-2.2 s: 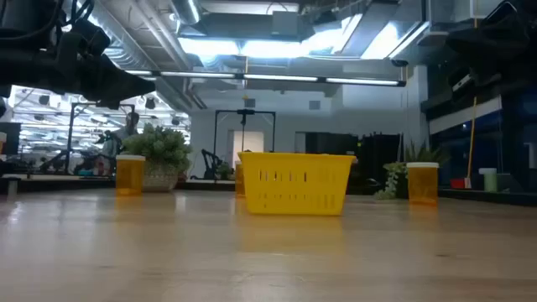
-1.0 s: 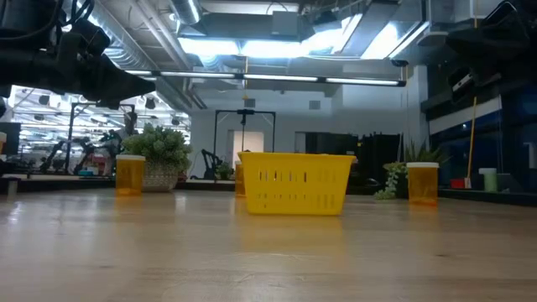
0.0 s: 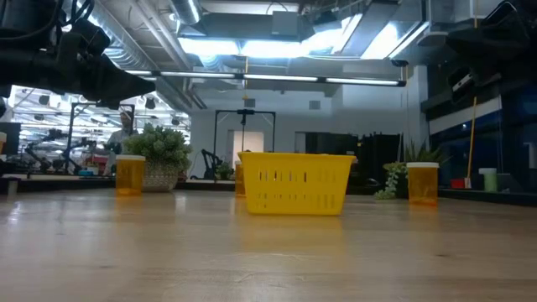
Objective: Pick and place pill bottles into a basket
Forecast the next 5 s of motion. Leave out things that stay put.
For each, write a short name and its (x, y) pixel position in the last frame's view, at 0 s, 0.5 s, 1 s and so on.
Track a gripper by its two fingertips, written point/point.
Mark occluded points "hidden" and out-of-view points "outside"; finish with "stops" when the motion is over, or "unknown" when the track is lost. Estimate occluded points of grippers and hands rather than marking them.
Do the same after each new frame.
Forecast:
robot's left gripper: (154, 89)/(154, 88) (154, 88)/(154, 88) (154, 88)/(154, 88) (154, 89)/(154, 88) (154, 89)/(154, 88) (154, 89)/(154, 88) (154, 89)/(154, 88) (154, 89)/(154, 88) (154, 90)/(154, 89) (144, 97)/(144, 97) (151, 105)/(151, 105)
robot's right gripper: (451, 41)/(449, 43) (451, 41)/(449, 43) (451, 41)/(449, 43) (451, 41)/(449, 43) (451, 51)/(448, 53) (447, 58)/(445, 59) (447, 58)/(444, 60) (447, 58)/(444, 59) (447, 58)/(444, 59) (447, 58)/(444, 59) (431, 67)/(429, 69)

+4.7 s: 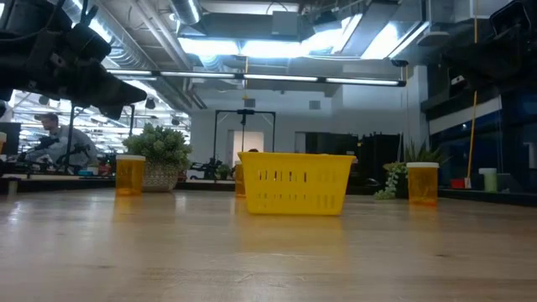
robot's left gripper: (144, 97)/(144, 96) (151, 108)/(151, 108) (155, 89)/(155, 89) (126, 89)/(126, 89) (103, 112)/(103, 112) (97, 127)/(96, 125) (96, 138)/(92, 132) (108, 133)/(110, 135) (109, 158)/(118, 164) (111, 161)/(123, 164) (119, 164)/(133, 167)
robot's right gripper: (447, 58)/(444, 59) (431, 59)/(429, 61) (426, 65)/(425, 67) (426, 65)/(425, 67) (426, 69)/(425, 71) stops

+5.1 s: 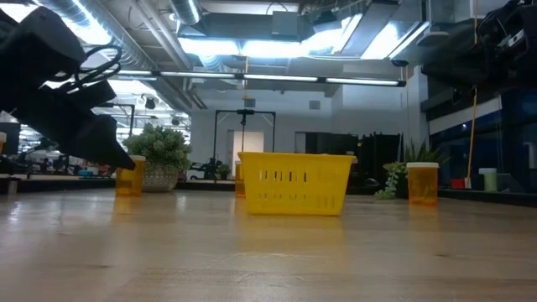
orange pill bottle: (130, 175) (130, 175) (130, 175) (132, 175) (132, 174) (156, 156) (166, 139) (189, 116) (224, 102) (256, 97) (267, 117)
robot's left gripper: (121, 165)/(134, 168) (127, 167)/(141, 170) (130, 170)/(142, 172) (132, 169)/(142, 171) (133, 168)/(142, 170) (160, 152)/(166, 148) (175, 134)/(176, 126) (195, 100)/(193, 90) (231, 101)/(233, 95) (260, 99)/(262, 90) (272, 122)/(274, 116)

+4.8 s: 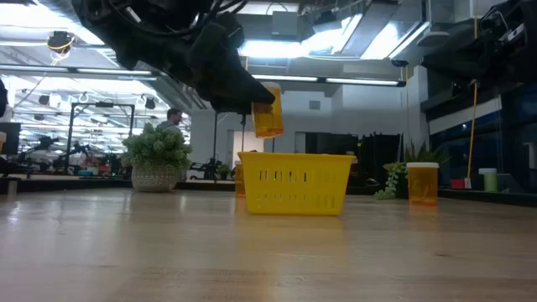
orange pill bottle: (267, 110) (268, 130) (268, 150) (268, 159) (265, 163) (264, 166) (265, 169) (267, 179) stops
robot's left gripper: (272, 111)/(273, 102) (270, 146)/(271, 142) (273, 152)/(274, 150) (272, 154)/(272, 153) (269, 158)/(269, 157) stops

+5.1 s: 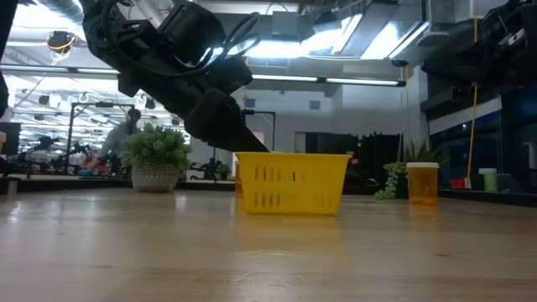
robot's left gripper: (269, 155)/(269, 156) (260, 129)/(258, 126) (215, 104)/(208, 97) (186, 122)/(180, 119) (183, 104)/(183, 104) (193, 101)/(193, 101) (196, 107)/(196, 106) (196, 107)/(196, 107) stops
robot's right gripper: (423, 69)/(422, 70) (423, 70)/(422, 71) (423, 71)/(422, 73) (423, 74)/(422, 75) (417, 91)/(417, 91) (416, 88)/(416, 88) (435, 108)/(435, 108) (439, 110)/(439, 112) (440, 121)/(438, 129) (444, 153)/(444, 152) (435, 165)/(438, 165)

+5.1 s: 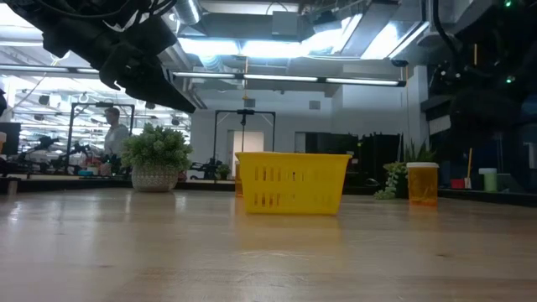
orange pill bottle: (423, 184) (423, 184) (421, 184) (421, 184) (420, 184) (420, 184) (419, 184) (412, 178) (398, 150) (384, 122) (365, 103)
robot's right gripper: (435, 165)/(438, 165) (427, 170)/(433, 168) (422, 180)/(430, 180) (412, 182)/(420, 181) (406, 175)/(414, 175) (406, 175)/(415, 175) (408, 176)/(414, 175) (400, 167)/(406, 168) (374, 118)/(377, 123) (369, 88)/(367, 98) (359, 88)/(355, 98)

